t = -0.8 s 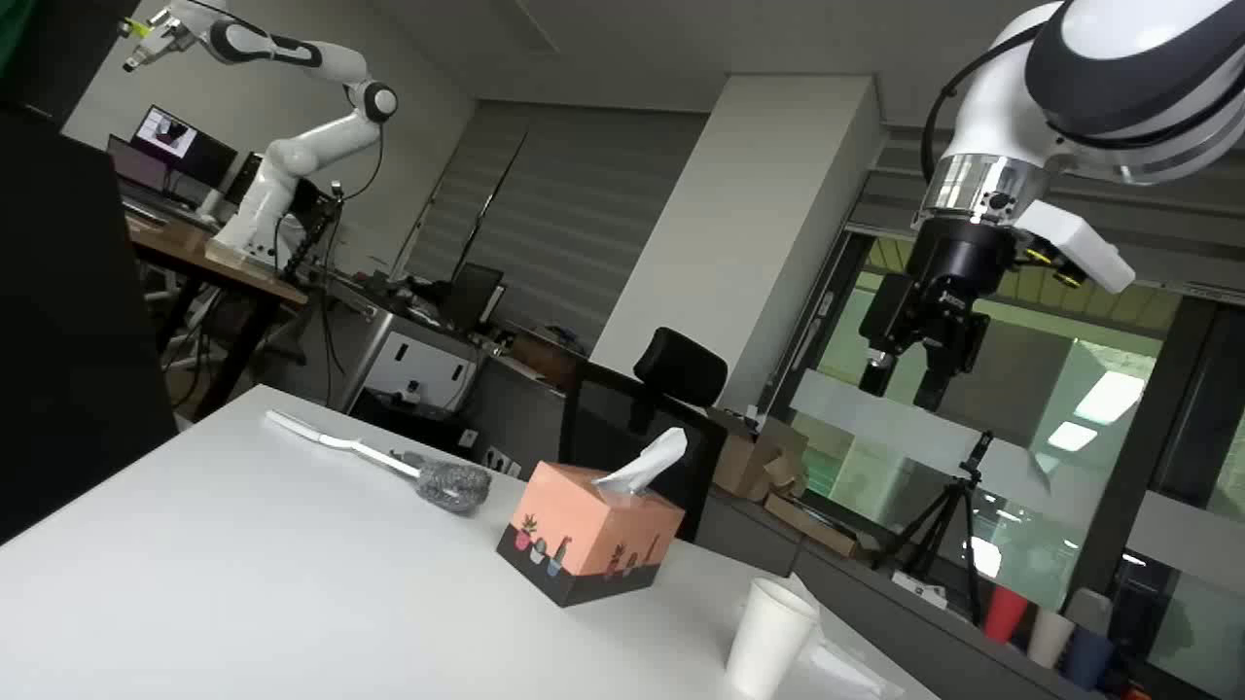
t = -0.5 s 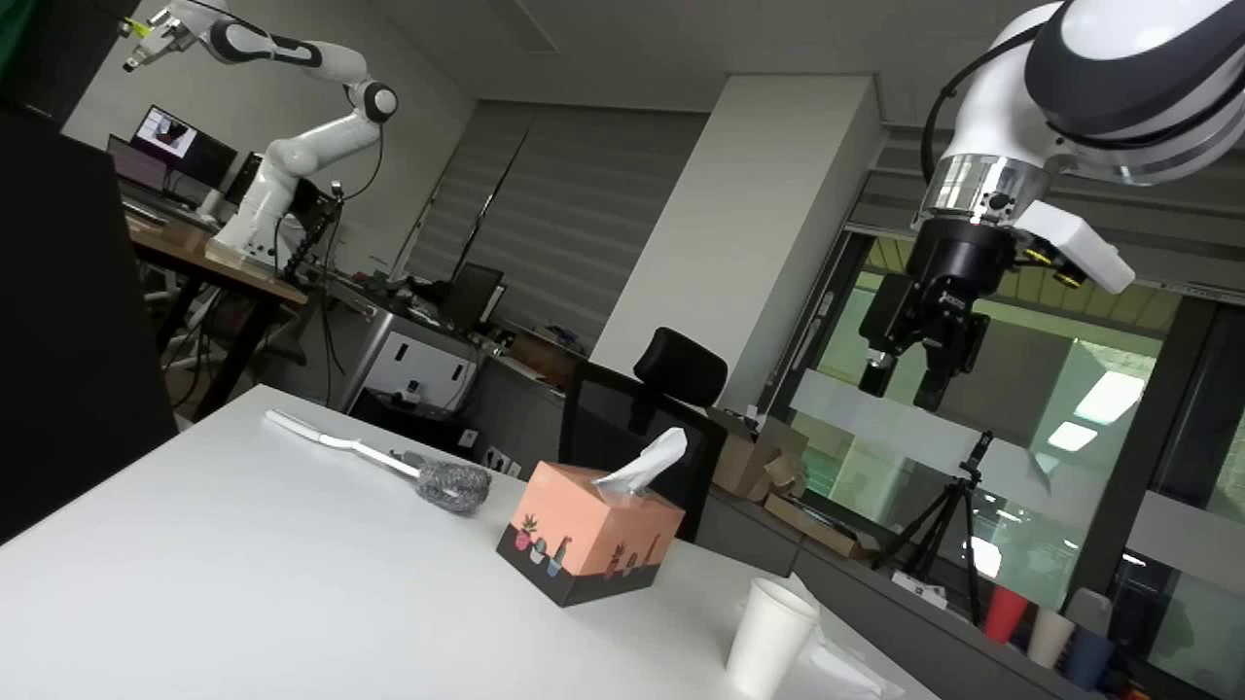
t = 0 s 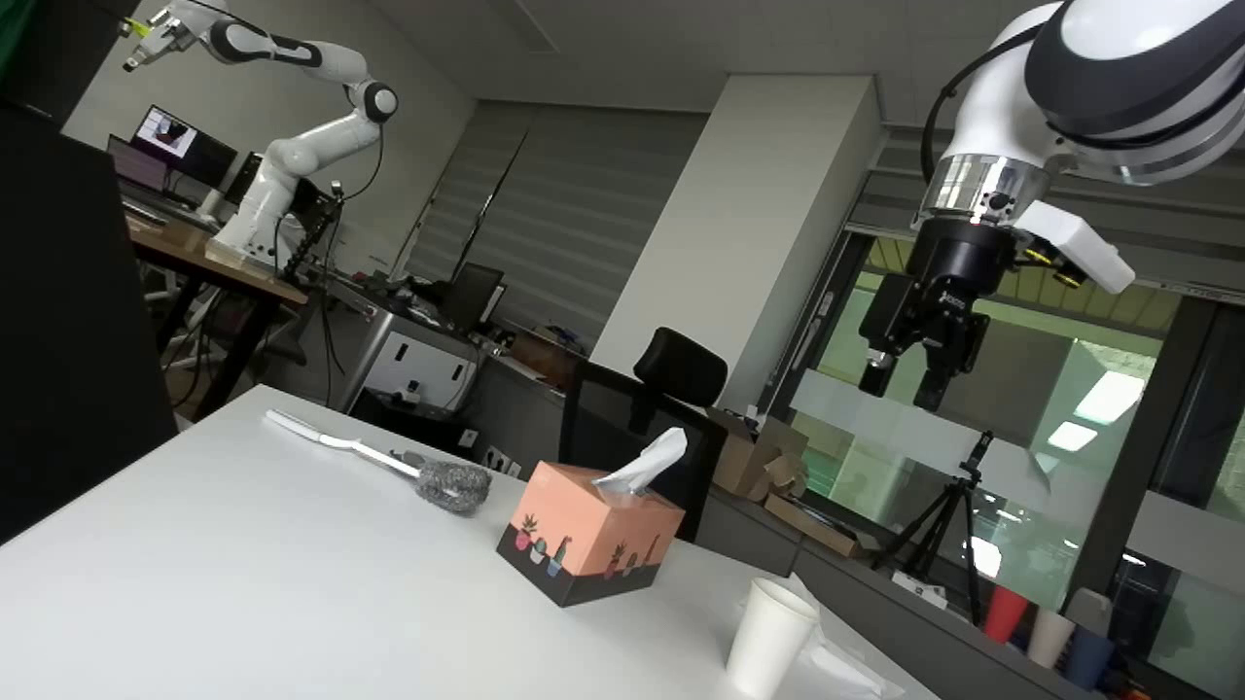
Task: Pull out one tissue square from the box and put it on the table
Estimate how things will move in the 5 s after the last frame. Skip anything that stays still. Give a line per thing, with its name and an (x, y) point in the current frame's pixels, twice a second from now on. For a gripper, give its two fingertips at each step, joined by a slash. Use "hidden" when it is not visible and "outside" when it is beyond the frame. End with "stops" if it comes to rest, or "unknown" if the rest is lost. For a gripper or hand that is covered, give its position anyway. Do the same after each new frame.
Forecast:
gripper: (920, 405)/(871, 393) (920, 405)/(871, 393) (885, 401)/(835, 394) (837, 383)/(785, 373) (755, 384)/(706, 366) (758, 384)/(708, 366) (754, 401)/(704, 381) (723, 437)/(675, 408) (698, 445)/(659, 416) (677, 446)/(661, 434) (673, 429)/(672, 428)

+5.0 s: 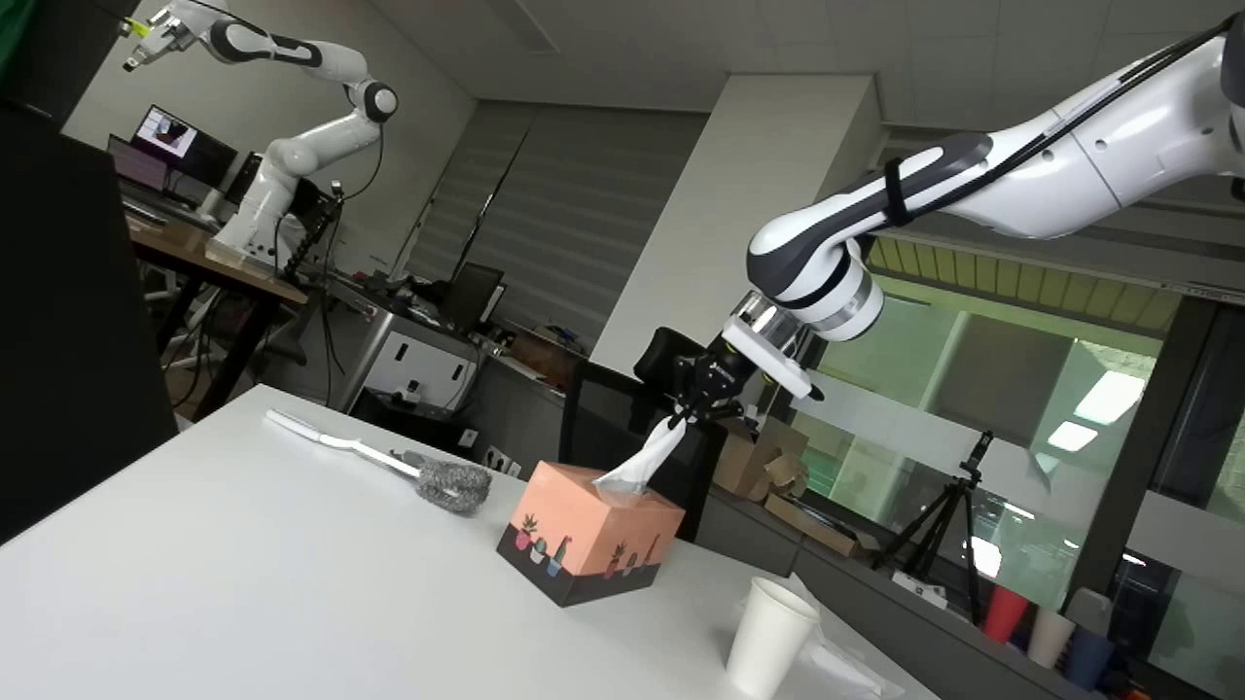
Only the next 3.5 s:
white tissue: (642, 463) (701, 455) (761, 447) (829, 522) (876, 557) (871, 577) (837, 599) (804, 621)
gripper: (673, 429)/(672, 428) (723, 385)/(723, 385) (794, 411)/(794, 410) (851, 487)/(850, 487) (893, 495)/(893, 495) (845, 540)/(844, 540) (782, 562)/(774, 567) (757, 507)/(722, 508)

